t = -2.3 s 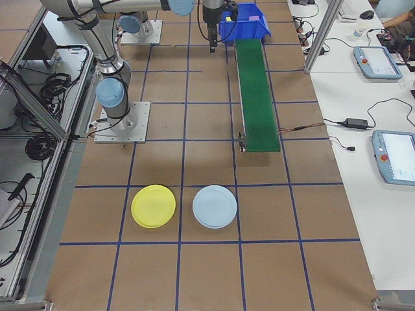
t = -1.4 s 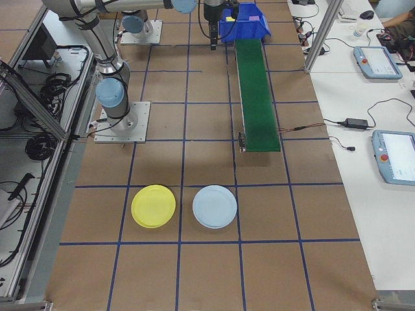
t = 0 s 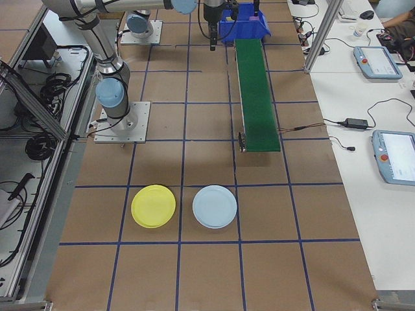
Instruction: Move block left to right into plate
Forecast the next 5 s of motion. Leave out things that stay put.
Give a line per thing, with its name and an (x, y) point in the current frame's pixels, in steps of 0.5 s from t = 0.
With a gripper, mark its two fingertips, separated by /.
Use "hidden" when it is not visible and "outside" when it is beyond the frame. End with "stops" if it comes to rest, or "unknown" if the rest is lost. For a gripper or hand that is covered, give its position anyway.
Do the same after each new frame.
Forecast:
purple block: (254, 21) (254, 21) (254, 21) (255, 19) (256, 14) (252, 25) (248, 35) (247, 40) (247, 45) (248, 50) (248, 54)
robot's left gripper: (258, 8)/(258, 16) (259, 15)/(259, 23) (256, 23)/(256, 30) (256, 25)/(256, 29) (257, 10)/(257, 14) (254, 10)/(254, 14) (250, 35)/(249, 41) (249, 37)/(248, 47) (251, 31)/(251, 40) (254, 19)/(255, 27) (251, 5)/(252, 13)
robot's right gripper: (212, 38)/(213, 51) (212, 38)/(213, 51) (212, 38)/(213, 51) (213, 37)/(214, 50) (213, 37)/(214, 51) (213, 38)/(214, 51) (213, 38)/(214, 52) (215, 39)/(216, 52) (216, 39)/(218, 52) (217, 40)/(218, 53) (218, 44)/(218, 57)

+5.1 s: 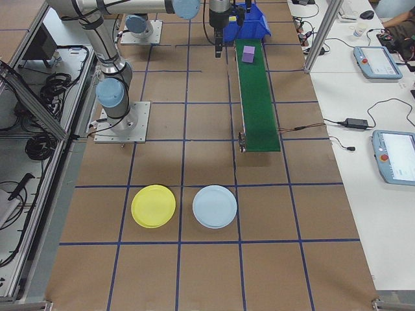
purple block: (248, 54) (249, 58) (249, 62) (250, 65) (251, 69) (252, 74) (252, 77) hidden hidden hidden (255, 101)
yellow block: (231, 21) hidden hidden (232, 21) (235, 18) (244, 15) (250, 16) (248, 27) (246, 39) (246, 45) (247, 49)
robot's left gripper: (249, 5)/(250, 13) (235, 11)/(236, 19) (233, 17)/(234, 25) (232, 25)/(233, 29) (237, 21)/(238, 25) (250, 8)/(251, 12) (253, 19)/(252, 23) (248, 38)/(247, 43) (249, 38)/(247, 48) (250, 30)/(249, 39) (241, 4)/(239, 13)
robot's right gripper: (218, 45)/(219, 58) (242, 59)/(242, 74) (261, 87)/(261, 105) (264, 103)/(264, 121) (261, 103)/(261, 121) stops

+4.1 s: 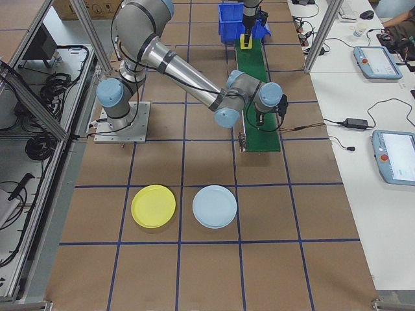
purple block: hidden hidden (255, 101) (255, 105) (256, 110) (256, 115) (256, 119) (255, 121) (248, 138) (235, 165) (224, 190)
yellow block: (246, 41) (246, 46) (247, 50) (248, 53) (249, 57) (249, 61) (250, 65) (251, 69) (251, 73) (252, 77) (252, 81)
robot's left gripper: (249, 38)/(248, 47) (249, 24)/(248, 34) outside/(235, 6) outside outside outside outside stops
robot's right gripper: (259, 103)/(259, 121) (260, 102)/(259, 121) (260, 102)/(259, 120) (261, 100)/(259, 118) (261, 100)/(259, 118) (262, 102)/(260, 121) (263, 112)/(262, 127) (257, 122)/(256, 128) (253, 126)/(253, 131) (242, 154)/(243, 160) (223, 188)/(225, 199)

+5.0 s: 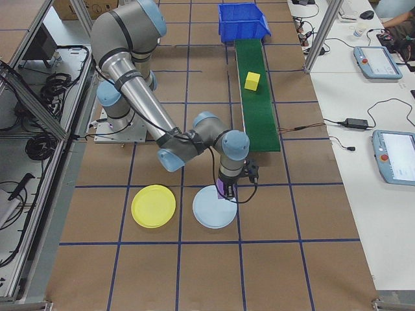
purple block: (224, 189) (224, 194) (223, 199) (223, 205) stops
yellow block: (252, 81) (253, 85) (254, 90) (254, 94) (254, 100) (255, 105) (256, 111) (256, 116) (248, 127) (222, 156) (194, 183)
robot's right gripper: (225, 187)/(226, 196) (219, 191)/(221, 211) (224, 182)/(227, 202) (251, 130)/(254, 149) (263, 98)/(259, 115) (265, 97)/(259, 114) (262, 99)/(256, 116) (257, 111)/(255, 117) (254, 120)/(253, 123) (232, 143)/(232, 147) (194, 181)/(193, 184)

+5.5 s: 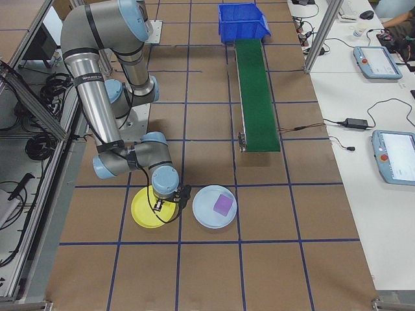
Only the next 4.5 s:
robot's right gripper: (164, 195)/(162, 200) (162, 189)/(153, 209) (163, 188)/(155, 208) (196, 157)/(194, 176) (227, 101)/(228, 116) (223, 52)/(224, 64) (220, 36)/(221, 49) (221, 36)/(221, 48) (225, 44)/(223, 56) (223, 45)/(222, 58)

